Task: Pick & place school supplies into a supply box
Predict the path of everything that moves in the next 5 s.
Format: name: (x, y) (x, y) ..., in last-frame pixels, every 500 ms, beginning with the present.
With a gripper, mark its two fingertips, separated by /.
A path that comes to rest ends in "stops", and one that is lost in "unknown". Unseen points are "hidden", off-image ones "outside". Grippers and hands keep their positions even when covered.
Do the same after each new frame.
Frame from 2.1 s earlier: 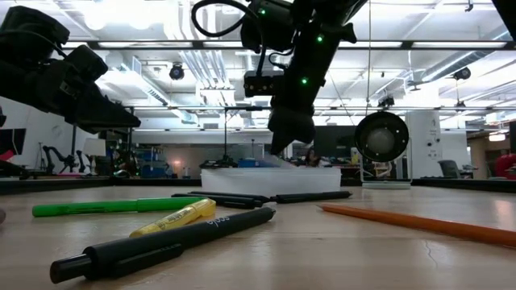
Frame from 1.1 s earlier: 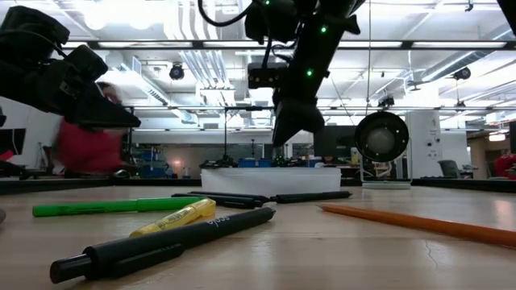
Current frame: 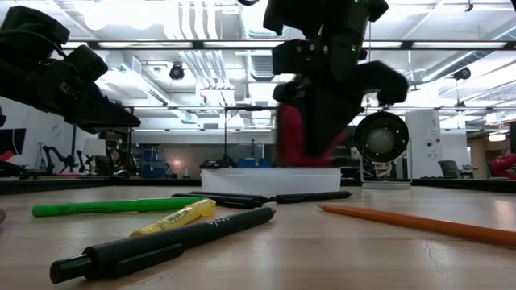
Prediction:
black pen: (311, 197) (311, 197) (311, 197) (311, 197) (312, 197) (313, 195) (312, 187) (305, 169) (292, 158) (280, 148) (274, 146)
robot's right gripper: (314, 157)/(307, 156) (314, 165)/(307, 164) (309, 179)/(303, 178) (312, 194)/(306, 193) (316, 204)/(310, 203) (315, 203)/(312, 203) (313, 192)/(311, 191) (308, 171)/(306, 171) (302, 161)/(300, 160) (276, 150)/(275, 149) (270, 147)/(270, 147)

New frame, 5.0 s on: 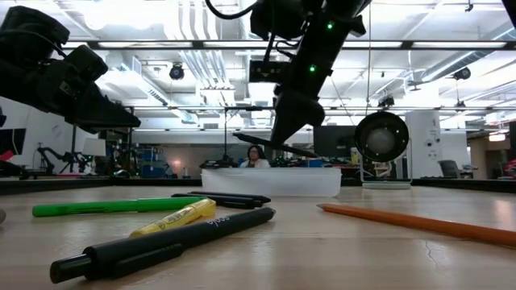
black pen: (275, 146) (268, 156) (271, 160) hidden hidden hidden hidden hidden hidden hidden hidden
robot's right gripper: (271, 147)/(271, 146) (263, 158)/(263, 157) (270, 163)/(270, 161) (272, 166)/(273, 163) (271, 164)/(271, 160) (275, 148)/(274, 145) (291, 146)/(288, 143) (298, 145)/(293, 144) (314, 149)/(309, 148) (323, 151)/(322, 152) (325, 163)/(331, 165)

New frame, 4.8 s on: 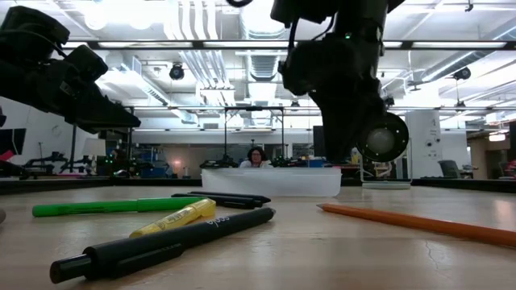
orange pencil: (427, 224) (427, 224) (427, 224) (427, 224) (427, 223) (426, 220) (432, 209) (419, 181) (371, 155) (327, 138) (294, 124)
robot's right gripper: (329, 163)/(333, 165) (326, 169)/(334, 171) (339, 169)/(348, 171) (335, 188)/(344, 189) (341, 211)/(351, 211) (344, 215)/(352, 215) (363, 216)/(364, 215) (333, 162)/(333, 161) (306, 139)/(306, 139) (278, 117)/(278, 117) (262, 105)/(262, 104)

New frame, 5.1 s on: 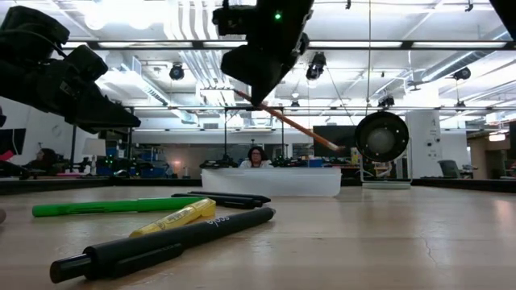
orange pencil: (288, 121) (278, 148) (274, 155) (277, 159) (278, 161) (278, 163) hidden hidden hidden hidden hidden
robot's right gripper: (255, 104)/(256, 104) (246, 135)/(247, 135) (245, 145)/(245, 144) (253, 153)/(253, 152) (252, 153)/(252, 153) (251, 156)/(252, 156) (251, 160)/(253, 154) (240, 137)/(244, 132) (221, 125)/(226, 126) (226, 135)/(231, 137) (230, 161)/(236, 163)

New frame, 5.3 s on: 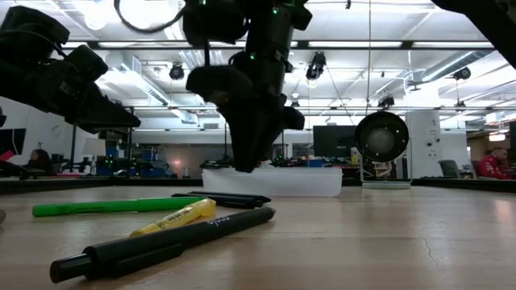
black pen: (230, 197) (230, 197) (230, 197) (227, 197) (226, 197) (227, 195) (224, 177) (220, 154) (233, 143) (246, 138) (256, 149)
robot's right gripper: (239, 170)/(244, 171) (242, 183)/(248, 184) (243, 185)/(249, 186) (248, 206)/(254, 206) (251, 208)/(256, 208) (265, 204)/(265, 204) (257, 180)/(257, 180) (256, 158)/(256, 158) (270, 146)/(270, 146) (277, 144)/(277, 144) (291, 150)/(291, 150)

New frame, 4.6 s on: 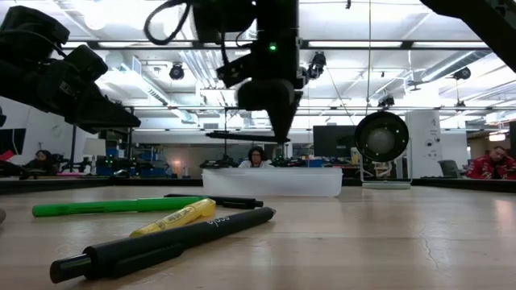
black pen: (248, 137) (258, 151) (268, 164) (265, 160) hidden hidden hidden hidden hidden hidden hidden
robot's right gripper: (281, 142)/(282, 142) (293, 155)/(293, 155) (303, 166)/(303, 166) (298, 166)/(298, 163) (296, 166)/(297, 163) (289, 161)/(290, 158) (266, 137)/(267, 134) (262, 132)/(264, 130) (259, 125)/(260, 123) (262, 115)/(263, 113) (275, 108)/(272, 106)

